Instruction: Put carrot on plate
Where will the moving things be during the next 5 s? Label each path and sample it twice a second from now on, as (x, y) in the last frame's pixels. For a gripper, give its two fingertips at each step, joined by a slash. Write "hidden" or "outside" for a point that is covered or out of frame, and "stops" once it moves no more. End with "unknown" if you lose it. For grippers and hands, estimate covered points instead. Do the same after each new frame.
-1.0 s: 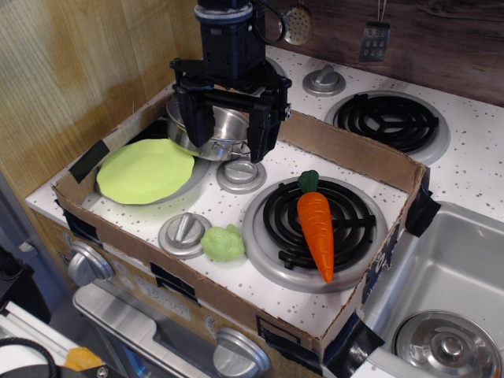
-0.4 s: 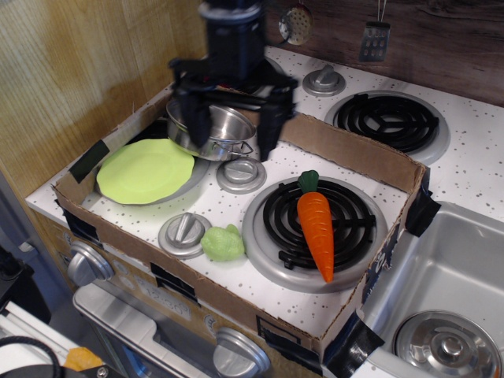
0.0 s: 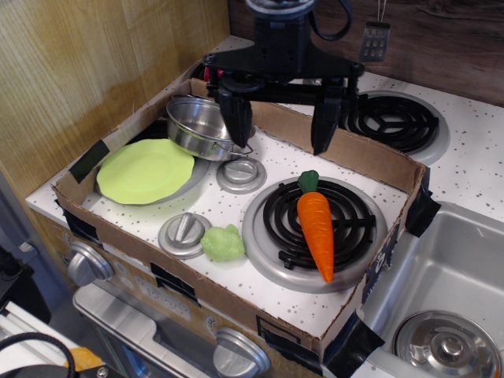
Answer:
orange toy carrot: (317, 224) (317, 224) (298, 213) (303, 213) (289, 208) (260, 200) (170, 182) (114, 161) (130, 140) (141, 156) (132, 160)
steel pot: (210, 128) (210, 128) (210, 128) (210, 128) (210, 128) (210, 128) (210, 128) (210, 128) (210, 128) (214, 130) (226, 134)
black robot gripper: (240, 146)/(319, 154) (253, 204)/(324, 208) (258, 218)/(323, 220) (276, 223)/(332, 224) (270, 211)/(313, 214) (244, 199)/(285, 206) (156, 176)/(197, 186) (102, 155)/(142, 164) (113, 153)/(153, 147) (124, 163)/(168, 158) (120, 151)/(176, 148)

